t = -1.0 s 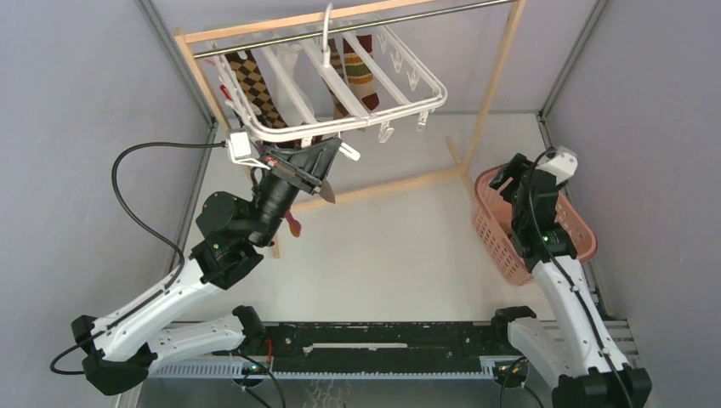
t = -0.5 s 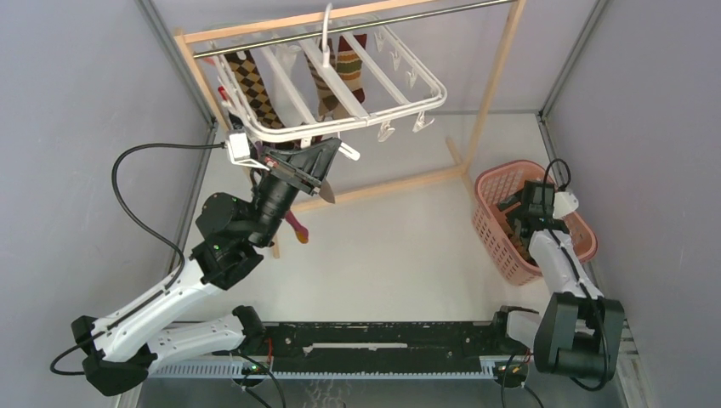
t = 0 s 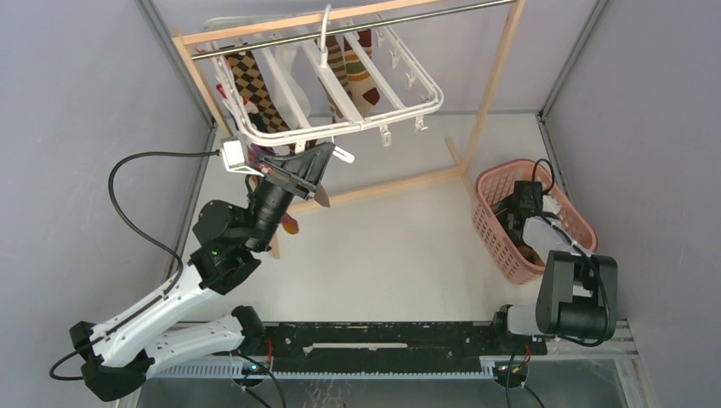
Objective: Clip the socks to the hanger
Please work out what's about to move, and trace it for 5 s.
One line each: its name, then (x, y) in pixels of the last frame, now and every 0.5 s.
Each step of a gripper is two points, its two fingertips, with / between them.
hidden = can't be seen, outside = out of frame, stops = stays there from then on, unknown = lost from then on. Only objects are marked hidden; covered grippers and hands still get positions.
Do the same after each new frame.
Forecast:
tan and red argyle sock: (522, 239) (522, 234) (521, 224) (510, 198) (470, 170) (426, 212) (411, 227) (409, 228) (409, 228) (406, 227) (402, 224)
robot's right gripper: (490, 217)/(505, 238) (497, 224)/(497, 224) (518, 203)/(518, 203) (532, 179)/(532, 179) (474, 150)/(474, 150) (410, 205)/(410, 205) (405, 201)/(426, 199) (388, 211)/(411, 208) (376, 215)/(399, 211) (380, 220)/(401, 216) (390, 219)/(390, 219)

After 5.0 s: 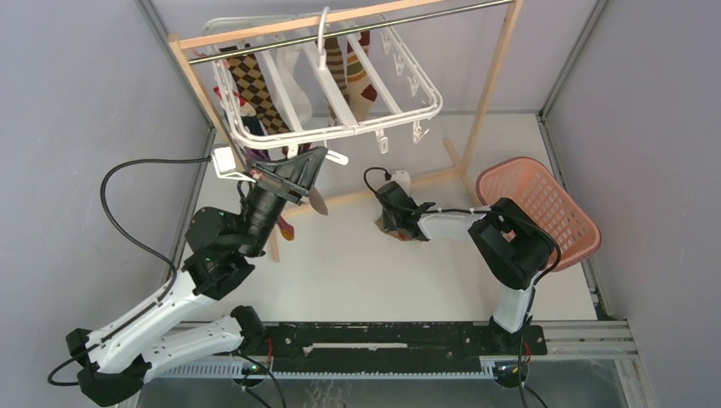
tan and red argyle sock: (403, 227) (391, 205) (376, 201) (360, 201) (355, 194) (353, 188) (348, 184) stops
white plastic clip hanger: (319, 81) (319, 81) (319, 81) (319, 81) (319, 81) (319, 81) (319, 81) (319, 81) (319, 81) (328, 80) (343, 78)
robot's left gripper: (324, 147)/(324, 147) (325, 149)/(325, 149) (325, 149)/(325, 149) (325, 149)/(326, 149) (323, 149)/(323, 150) (323, 150)/(323, 150) (324, 150)/(324, 150) (324, 150)/(324, 150) (325, 149)/(325, 149) (328, 150)/(331, 150) (328, 158)/(343, 161)
robot's right gripper: (390, 218)/(390, 218) (391, 194)/(391, 194) (375, 185)/(375, 185) (365, 188)/(365, 188) (361, 169)/(361, 169) (361, 165)/(361, 165) (361, 156)/(361, 156) (356, 153)/(356, 153) (351, 151)/(351, 151) stops

